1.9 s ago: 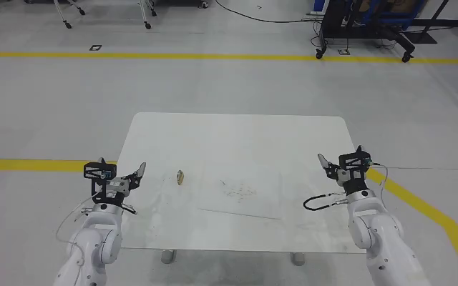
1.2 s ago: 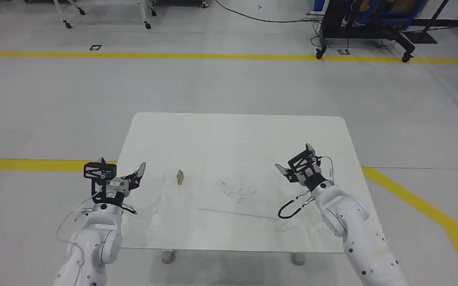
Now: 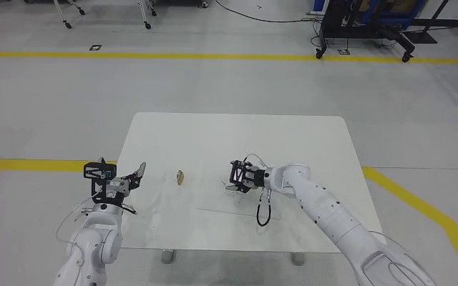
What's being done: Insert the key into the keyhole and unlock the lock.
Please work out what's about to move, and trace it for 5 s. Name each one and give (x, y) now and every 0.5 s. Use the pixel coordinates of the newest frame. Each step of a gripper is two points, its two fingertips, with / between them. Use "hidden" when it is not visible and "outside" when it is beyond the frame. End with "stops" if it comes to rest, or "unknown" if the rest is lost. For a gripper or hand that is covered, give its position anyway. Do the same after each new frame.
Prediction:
small metal key: (223, 183) (223, 183) (222, 180) (221, 176) (222, 176) (222, 176) (222, 177) (222, 177) (226, 178) (231, 178) (230, 175)
robot's left gripper: (103, 159)/(149, 165) (103, 159)/(149, 165) (103, 159)/(149, 165) (103, 159)/(149, 165) (140, 165)/(175, 191) (165, 171)/(190, 205) (184, 170)/(203, 203) (189, 170)/(207, 203) (191, 171)/(208, 203) (190, 166)/(210, 198) (146, 161)/(186, 188)
robot's right gripper: (226, 191)/(233, 162) (219, 193)/(226, 166) (219, 177)/(219, 177) (220, 176)/(220, 176) (220, 176)/(220, 176) (220, 176)/(220, 176) (220, 176)/(220, 176) (220, 176)/(221, 176) (223, 179)/(223, 179) (230, 175)/(230, 175) (226, 171)/(226, 171)

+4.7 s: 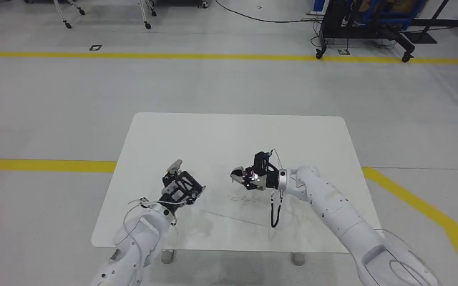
small metal key: (233, 179) (229, 172) (225, 166) (224, 164) (222, 163) (215, 162) (209, 163) (207, 164) (206, 165) stops
robot's left gripper: (177, 160)/(206, 190) (143, 161)/(184, 188) (163, 167)/(186, 206) (181, 168)/(189, 211) (185, 172)/(196, 205) (201, 173)/(188, 182) (206, 169)/(206, 175) (203, 167)/(203, 173) (205, 168)/(206, 171) (205, 168)/(205, 168) (201, 165)/(201, 166)
robot's right gripper: (230, 176)/(230, 175) (227, 166)/(227, 166) (228, 161)/(228, 161) (227, 157)/(227, 156) (227, 155)/(227, 155) (218, 152)/(218, 152) (212, 153)/(212, 153) (209, 157)/(209, 157) (209, 156)/(209, 156) (208, 158)/(208, 158) (209, 161)/(206, 157)

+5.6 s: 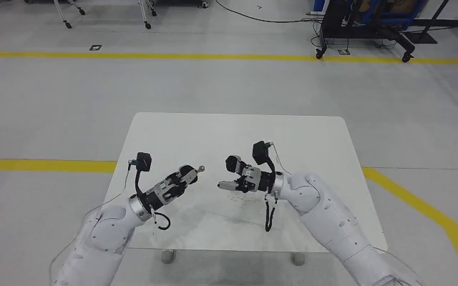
small metal key: (199, 170) (213, 187) (218, 192) (219, 192) (220, 192) (241, 169) (249, 167) stops
robot's left gripper: (198, 171)/(198, 171) (212, 188)/(212, 188) (217, 192)/(217, 192) (219, 193)/(220, 193) (219, 191)/(220, 192) (166, 164)/(188, 183) (156, 170)/(189, 183) (169, 168)/(199, 179) (165, 171)/(199, 182) (173, 171)/(189, 176) (177, 173)/(182, 174)
robot's right gripper: (219, 186)/(227, 160) (222, 200)/(231, 172) (224, 197)/(224, 183) (222, 193)/(222, 187) (220, 192)/(220, 192) (244, 168)/(244, 167) (253, 165)/(253, 165) stops

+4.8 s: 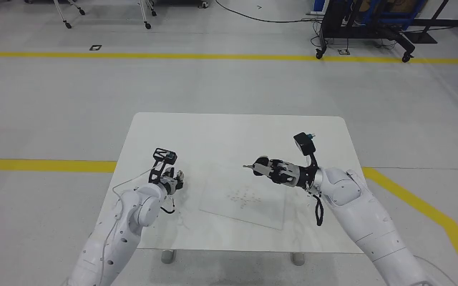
small metal key: (249, 167) (249, 167) (249, 167) (249, 167) (249, 167) (249, 167) (249, 167) (249, 166) (246, 160) (236, 157) (213, 164)
brass padlock: (180, 177) (184, 176) (186, 176) (186, 177) (186, 178) (188, 176) (190, 175) (194, 178) (200, 174) (214, 174) (218, 149)
robot's left gripper: (174, 173)/(186, 176) (179, 173)/(180, 173) (185, 176)/(185, 176) (186, 177)/(186, 177) (182, 173)/(192, 178) (186, 173)/(187, 174) (192, 171)/(193, 172) (193, 175)/(193, 176) (198, 169)/(199, 170) (218, 173)/(218, 173) (216, 138)/(216, 138)
robot's right gripper: (253, 165)/(253, 165) (253, 165)/(253, 165) (253, 165)/(253, 165) (253, 165)/(253, 165) (253, 165)/(253, 165) (253, 165)/(253, 165) (253, 165)/(253, 165) (253, 165)/(253, 165) (250, 157)/(250, 157) (240, 153)/(240, 153) (216, 164)/(216, 164)

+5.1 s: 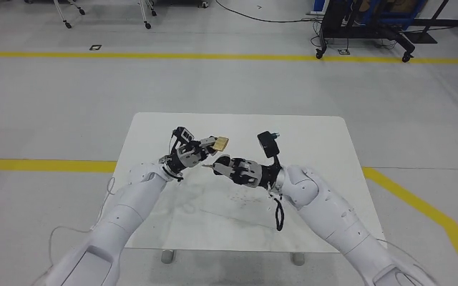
small metal key: (208, 166) (214, 158) (220, 150) (229, 140) (233, 136) (228, 142) (225, 150) (222, 149) (222, 153) (229, 148) (234, 146)
brass padlock: (218, 144) (220, 144) (221, 145) (224, 146) (227, 159) (226, 170) (216, 161) (218, 164) (212, 162) (214, 146) (216, 149)
robot's left gripper: (217, 139)/(217, 139) (219, 143)/(218, 143) (220, 146)/(219, 146) (225, 150)/(225, 150) (232, 163)/(232, 163) (226, 163)/(226, 163) (216, 155)/(216, 155) (220, 159)/(220, 159) (219, 157)/(219, 157) (220, 138)/(220, 138) (220, 144)/(220, 143)
robot's right gripper: (213, 165)/(213, 164) (214, 155)/(214, 155) (226, 145)/(226, 145) (229, 143)/(229, 143) (246, 131)/(246, 131) (232, 140)/(232, 140) (230, 151)/(230, 151) (226, 149)/(226, 149) (225, 153)/(225, 153) (234, 147)/(234, 147) (236, 145)/(236, 144)

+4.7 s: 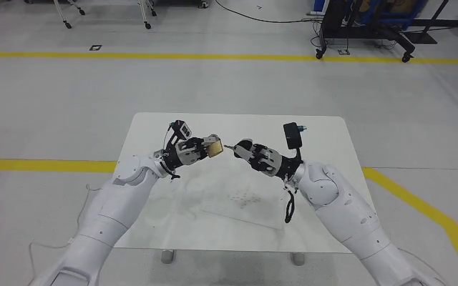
small metal key: (230, 147) (238, 146) (238, 154) (236, 159) (234, 162) stops
brass padlock: (215, 147) (217, 151) (220, 151) (222, 153) (224, 156) (225, 159) stops
robot's left gripper: (220, 139)/(220, 139) (223, 146)/(223, 146) (227, 147)/(227, 146) (230, 150)/(230, 150) (230, 153)/(230, 152) (231, 154)/(231, 154) (231, 155)/(231, 155) stops
robot's right gripper: (234, 147)/(234, 146) (239, 146)/(240, 146) (241, 153)/(241, 153) (232, 161)/(232, 160) (232, 167)/(232, 166) (232, 168)/(232, 168) (233, 166)/(233, 166) (231, 166)/(231, 166) (232, 164)/(232, 164) (232, 161)/(232, 160) (238, 169)/(235, 153)

